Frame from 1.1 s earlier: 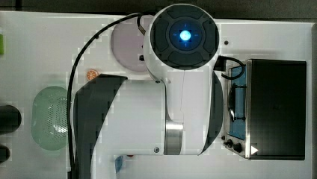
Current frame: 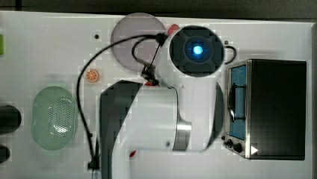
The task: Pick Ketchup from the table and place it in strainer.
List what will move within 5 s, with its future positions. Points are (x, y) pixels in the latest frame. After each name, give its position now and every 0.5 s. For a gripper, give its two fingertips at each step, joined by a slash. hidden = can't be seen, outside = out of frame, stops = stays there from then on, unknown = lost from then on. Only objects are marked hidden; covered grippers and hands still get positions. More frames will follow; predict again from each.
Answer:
red ketchup bottle: (151, 99) (151, 99) (151, 99) hidden hidden hidden hidden hidden (76, 115) hidden hidden
gripper: (182, 89)/(153, 79) (178, 87)/(153, 89) (173, 90)/(151, 96) (168, 97)/(148, 103) (164, 99)/(148, 105) (163, 100)/(149, 104) (165, 101)/(149, 106) (130, 96)/(109, 99) (76, 115)/(57, 115) (54, 124)/(35, 123) (64, 122)/(41, 117)

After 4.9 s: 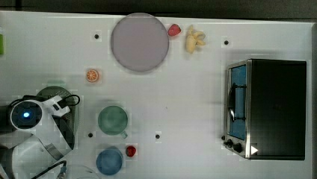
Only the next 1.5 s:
gripper: (62, 123)/(38, 120) (68, 105)/(42, 97) (95, 110)/(69, 90) (164, 116)/(143, 84)

